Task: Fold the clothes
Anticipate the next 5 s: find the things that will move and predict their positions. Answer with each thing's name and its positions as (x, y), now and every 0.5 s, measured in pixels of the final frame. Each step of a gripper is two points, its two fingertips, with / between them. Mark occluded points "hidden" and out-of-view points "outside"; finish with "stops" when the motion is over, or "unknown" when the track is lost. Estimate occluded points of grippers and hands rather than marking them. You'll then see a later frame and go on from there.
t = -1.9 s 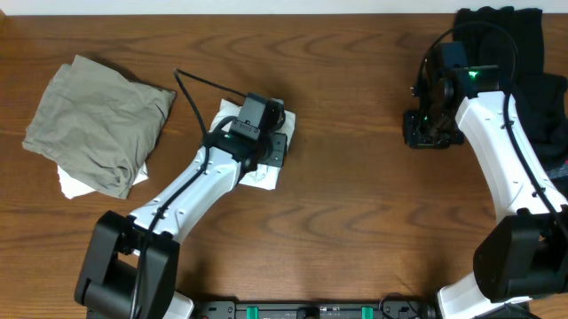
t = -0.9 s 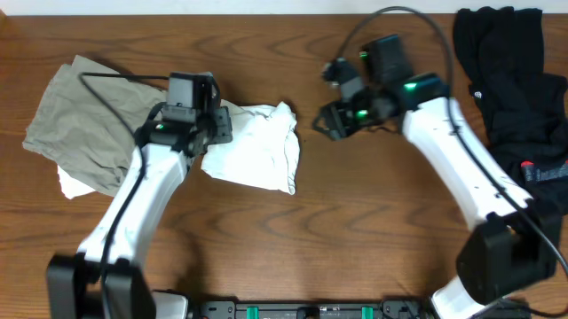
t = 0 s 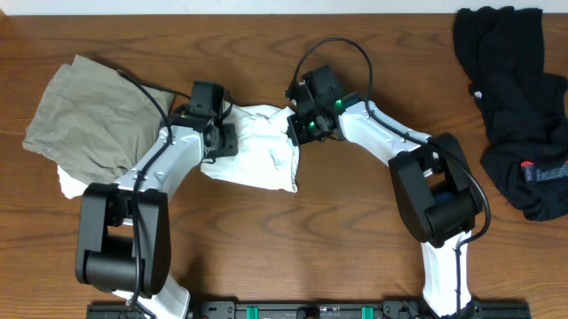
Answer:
white folded garment: (254, 146) (259, 151) (269, 161) (267, 168) (263, 170) (263, 170) (263, 175) (271, 185) (271, 188) stops
robot's left gripper: (212, 147)/(230, 146) (213, 160)/(228, 158) (223, 175)/(233, 173) (229, 181)/(236, 179) (217, 158)/(228, 156) (229, 143)/(240, 142) (230, 165)/(237, 164) (241, 205)/(246, 204) (242, 196)/(244, 196) (214, 169)/(234, 166) (213, 184)/(241, 180)
robot's right gripper: (291, 133)/(291, 133) (306, 125)/(308, 125) (305, 124)/(318, 123) (325, 123)/(339, 121) (318, 143)/(333, 138) (302, 161)/(305, 160) (293, 178)/(296, 177) (282, 156)/(286, 154) (300, 134)/(308, 130) (298, 154)/(307, 150) (292, 188)/(302, 183)

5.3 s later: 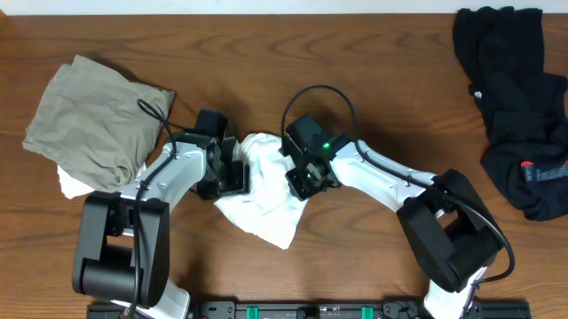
white folded garment: (265, 190) (276, 185) (276, 185) (276, 185) (278, 185) (285, 186) (230, 152) (160, 110) (98, 85) (90, 109) (88, 111)
robot's left gripper: (227, 194)/(251, 191) (239, 209)/(252, 207) (231, 195)/(266, 191) (227, 191)/(264, 186) (236, 197)/(270, 190) (265, 198)/(271, 197) (226, 175)/(228, 175) (150, 117)/(152, 117) (89, 94)/(91, 93) (61, 135)/(82, 118) (38, 167)/(60, 130)
robot's right gripper: (293, 192)/(303, 186) (304, 169)/(315, 165) (305, 168)/(316, 165) (305, 169)/(316, 166) (305, 170)/(317, 166) (307, 171)/(318, 168) (350, 122)/(364, 119) (375, 126)/(390, 123) (377, 131)/(391, 128) stops

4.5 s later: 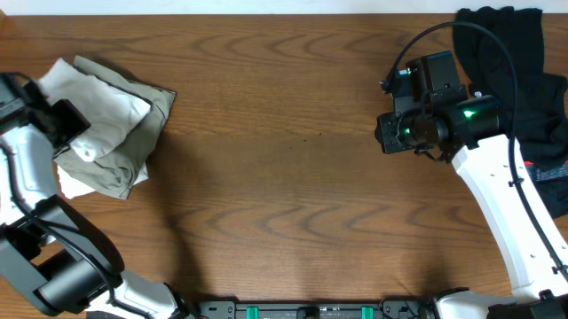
robot's left gripper: (61, 135)/(82, 118) (38, 167)/(60, 130) (38, 101)/(55, 74) (86, 141)/(90, 110) (63, 112)/(66, 86) (99, 121)/(113, 93) (112, 153)/(125, 123) (119, 135)/(137, 109) (172, 106)/(216, 105) (173, 124)/(219, 126) (165, 179)/(215, 188)
robot's right gripper: (377, 133)/(391, 131) (377, 135)/(392, 132) (377, 135)/(392, 132) (378, 138)/(393, 135) (378, 138)/(393, 135) (378, 138)/(393, 135) (378, 140)/(394, 137) (363, 139)/(408, 130) (371, 94)/(419, 86) (400, 98)/(453, 97) (406, 178)/(460, 173)

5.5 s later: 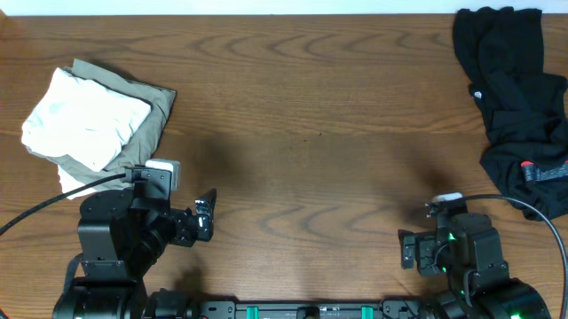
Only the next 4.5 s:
robot's left gripper: (166, 182)/(215, 191) (166, 182)/(215, 191) (166, 182)/(215, 191) (166, 182)/(215, 191) (166, 182)/(215, 191) (166, 182)/(215, 191) (166, 183)/(215, 192) (166, 204)/(214, 212) (160, 173)/(209, 177) (163, 179)/(210, 182)
robot's right gripper: (401, 231)/(449, 226) (402, 231)/(450, 226) (428, 228)/(480, 230) (421, 183)/(473, 182) (414, 177)/(464, 176) stops

